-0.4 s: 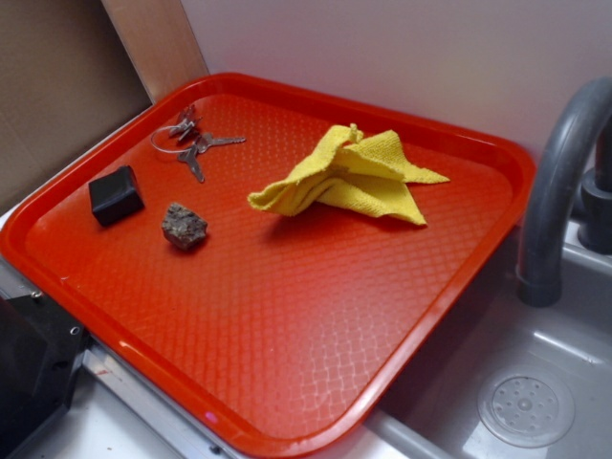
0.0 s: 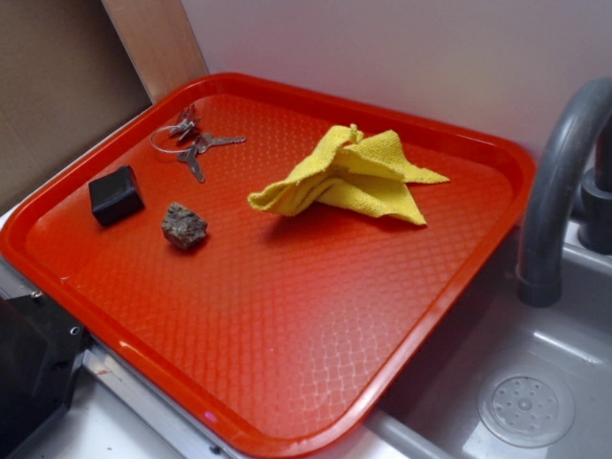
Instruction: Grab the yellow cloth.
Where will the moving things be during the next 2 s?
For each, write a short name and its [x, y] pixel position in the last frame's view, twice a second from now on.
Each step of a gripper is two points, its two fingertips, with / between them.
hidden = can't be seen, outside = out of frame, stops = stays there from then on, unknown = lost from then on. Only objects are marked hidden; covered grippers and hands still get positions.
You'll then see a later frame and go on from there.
robot's right gripper: outside [138, 91]/[146, 137] [146, 91]/[152, 139] [286, 127]/[312, 170] [317, 164]/[342, 199]

